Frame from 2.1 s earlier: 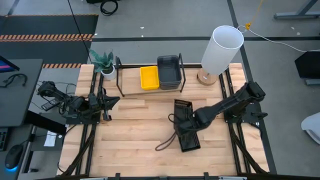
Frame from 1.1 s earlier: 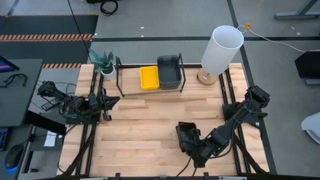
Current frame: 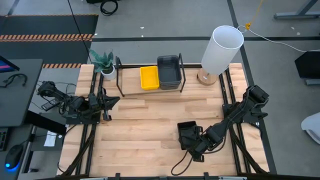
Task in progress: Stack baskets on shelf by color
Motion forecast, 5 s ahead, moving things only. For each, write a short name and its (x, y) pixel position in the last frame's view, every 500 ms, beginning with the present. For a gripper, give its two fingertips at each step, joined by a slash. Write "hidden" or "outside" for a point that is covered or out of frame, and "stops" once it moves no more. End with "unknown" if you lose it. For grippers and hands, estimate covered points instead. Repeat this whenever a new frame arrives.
black plastic basket: (189, 135) (189, 135) (176, 135) (164, 134) (164, 134) (163, 134) (163, 134) (163, 134) (163, 134) (163, 134) (160, 134)
black plastic basket: (189, 136) (189, 136) (176, 135) (164, 135) (164, 135) (163, 135) (163, 135) (163, 135) (163, 135) (163, 135) (160, 135)
robot's left gripper: (119, 97)/(120, 98) (119, 97)/(120, 98) (119, 97)/(120, 98) (119, 97)/(120, 98) (120, 98)/(120, 99) (130, 116)/(130, 116) (143, 127)/(143, 129) (150, 126)/(152, 130) (154, 120)/(157, 126) (154, 120)/(156, 126) (155, 123)/(156, 126)
robot's right gripper: (192, 149)/(191, 144) (203, 141)/(203, 137) (205, 138)/(205, 136) (174, 129)/(174, 128) (186, 128)/(186, 126) (188, 133)/(188, 132) (184, 114)/(184, 112) stops

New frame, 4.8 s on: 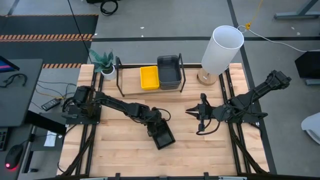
black plastic basket: (162, 134) (157, 135) (142, 134) (135, 125) (134, 114) (134, 103) (133, 96) (131, 89) (132, 84) stops
black plastic basket: (162, 134) (157, 136) (142, 136) (135, 126) (134, 114) (134, 104) (133, 97) (131, 90) (132, 85) stops
robot's left gripper: (154, 122)/(156, 127) (153, 125)/(154, 125) (142, 125)/(142, 126) (133, 116)/(133, 117) (135, 103)/(135, 103) (135, 91)/(135, 91) (132, 85)/(132, 85) (130, 77)/(130, 78) (131, 72)/(131, 73) (130, 69)/(131, 73) (134, 77)/(134, 82)

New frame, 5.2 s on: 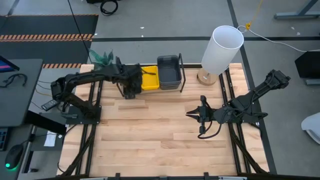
robot's left gripper: (135, 83)/(135, 89) (136, 86)/(137, 93) (133, 84)/(134, 90) (141, 91)/(142, 96) (136, 100)/(136, 101) (126, 99)/(126, 99) (123, 100)/(123, 100) (125, 105)/(125, 106) stops
robot's right gripper: (186, 114)/(186, 113) (186, 114)/(186, 113) (186, 114)/(186, 113) (187, 117)/(187, 116) (194, 112)/(194, 112) (198, 108)/(198, 108) (197, 101)/(197, 101) stops

